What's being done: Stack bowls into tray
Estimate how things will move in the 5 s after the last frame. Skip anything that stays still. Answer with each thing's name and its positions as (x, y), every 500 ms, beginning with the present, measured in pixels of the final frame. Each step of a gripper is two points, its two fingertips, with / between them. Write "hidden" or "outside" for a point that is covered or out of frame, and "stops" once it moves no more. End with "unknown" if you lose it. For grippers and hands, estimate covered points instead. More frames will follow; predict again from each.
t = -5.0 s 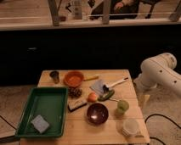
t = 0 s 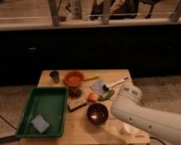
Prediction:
robot gripper: (131, 124)/(119, 114) (129, 123)/(117, 113) (128, 123)/(114, 112) (126, 122)/(112, 112) (124, 121)/(110, 111) (123, 120)/(108, 110) (121, 119)/(106, 109) (120, 118)/(103, 108) (118, 118)/(101, 107) (117, 119)/(99, 108) (117, 121)/(98, 109)

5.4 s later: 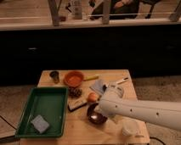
dark maroon bowl: (98, 114) (97, 112) (97, 110) (97, 108) (97, 106) (97, 104) (97, 102) (97, 101) (97, 99) (97, 97) (93, 94)
robot gripper: (116, 123)/(96, 111) (115, 121)/(97, 109) (114, 118)/(97, 108) (113, 116)/(98, 107) (112, 114)/(99, 106) (111, 111)/(100, 105) (110, 109)/(101, 104) (109, 107)/(102, 102) (108, 104)/(103, 101) (107, 102)/(104, 100) (103, 99)/(101, 98)

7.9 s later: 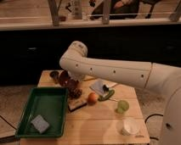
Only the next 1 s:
dark maroon bowl: (69, 80) (62, 80) (59, 81)
robot gripper: (78, 84)/(75, 82) (71, 84)/(68, 82) (68, 84)/(66, 83)

